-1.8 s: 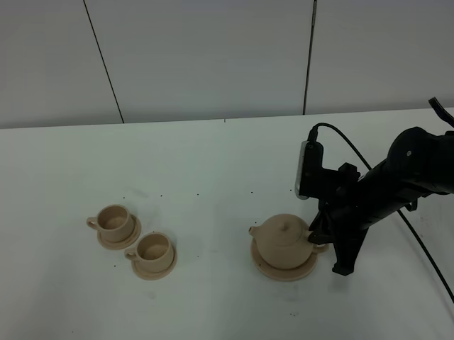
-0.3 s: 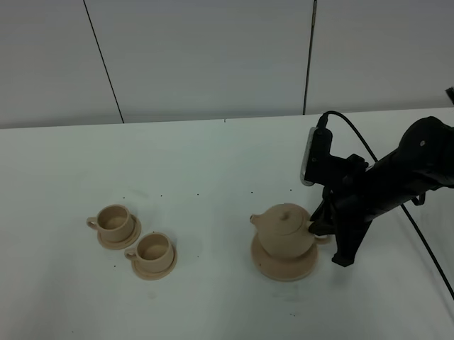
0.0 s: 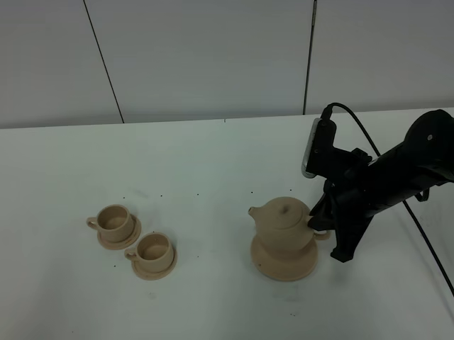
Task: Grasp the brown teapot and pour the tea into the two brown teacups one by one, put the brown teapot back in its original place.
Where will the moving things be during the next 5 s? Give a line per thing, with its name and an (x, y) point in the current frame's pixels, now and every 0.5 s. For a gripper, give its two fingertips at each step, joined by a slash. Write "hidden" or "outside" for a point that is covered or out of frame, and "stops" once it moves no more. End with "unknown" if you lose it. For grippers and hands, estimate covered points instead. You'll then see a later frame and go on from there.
brown teapot: (284, 224) (278, 227) (254, 206) (226, 211) (206, 199) (201, 197) (192, 194) (181, 190) (164, 184) (145, 179) (135, 178)
black robot gripper: (309, 226)/(310, 215) (300, 229)/(303, 217) (278, 206)/(281, 195) (249, 209)/(251, 198) (228, 195)/(229, 185) (221, 192)/(222, 181) (212, 189)/(213, 178) (202, 185)/(203, 175) (185, 178)/(187, 169) (168, 175)/(169, 164) (158, 173)/(159, 163)

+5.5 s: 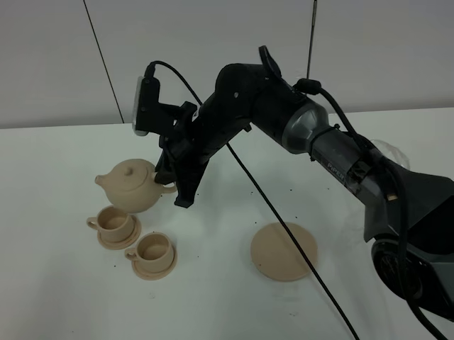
brown teapot: (133, 186) (133, 187) (134, 186) (141, 182) (144, 183) (148, 184) (151, 185) (149, 189) (146, 189) (144, 188) (141, 187)
black robot gripper: (155, 181)/(156, 170) (155, 182)/(156, 170) (156, 182)/(157, 170) (161, 178)/(162, 167) (164, 177)/(163, 167) (166, 178)/(165, 168) (169, 179)/(167, 168) (166, 182)/(164, 171) (163, 183)/(161, 172) (160, 182)/(158, 171) (157, 181)/(155, 170)

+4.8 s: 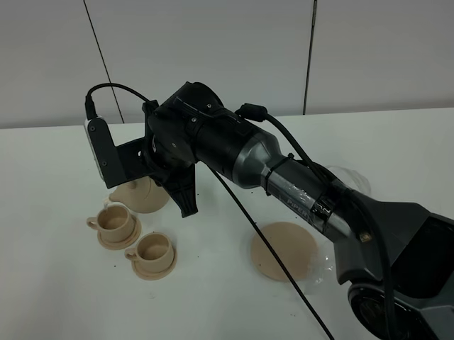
black robot gripper: (159, 181)/(157, 171) (156, 180)/(154, 169) (155, 178)/(153, 168) (157, 176)/(155, 166) (158, 177)/(156, 167) (154, 181)/(151, 171) (149, 184)/(145, 175) stops

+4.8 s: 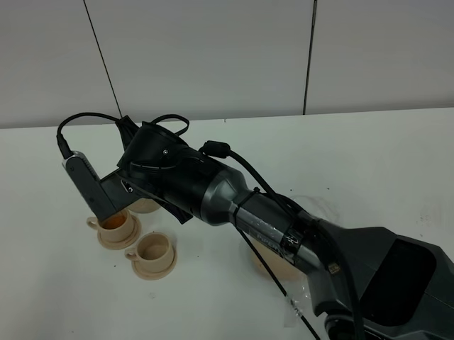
black robot gripper: (152, 183)/(149, 174) (148, 185)/(143, 176) (147, 185)/(143, 176) (147, 185)/(143, 176) (148, 184)/(144, 176) (149, 183)/(144, 174) (143, 184)/(139, 176) stops

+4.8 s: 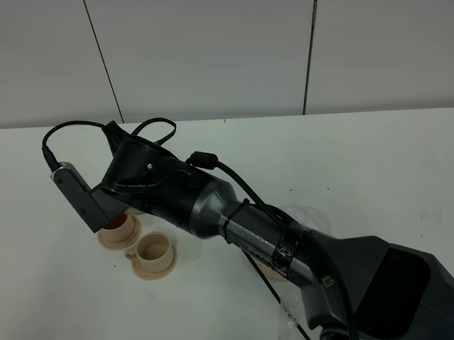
brown teapot: (132, 191) (132, 191) (132, 191) (131, 192) (135, 193) (138, 187) (130, 189) (125, 191) (118, 192) (120, 199) (133, 204)
black robot gripper: (143, 184)/(138, 176) (143, 184)/(138, 176) (143, 185)/(138, 176) (142, 185)/(138, 177) (147, 186)/(144, 177) (153, 181)/(150, 171) (149, 180)/(146, 169) (147, 181)/(145, 168) (143, 182)/(141, 169) (145, 189)/(143, 176) (156, 193)/(154, 181)

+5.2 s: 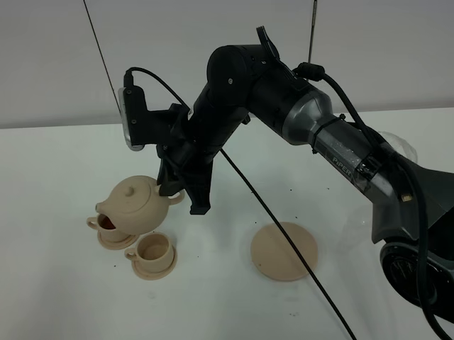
brown teapot: (138, 205) (145, 206) (154, 189) (159, 184) (163, 196) (169, 212) (174, 228) (179, 227) (192, 226) (197, 230) (203, 227)
black robot gripper: (160, 194)/(158, 182) (167, 195)/(165, 183) (176, 179)/(175, 167) (181, 175)/(180, 163) (185, 187)/(184, 175) (191, 203)/(189, 191) (196, 220)/(195, 207) (200, 219)/(199, 206) (212, 218)/(211, 206) (216, 222)/(214, 210) (219, 220)/(217, 207)

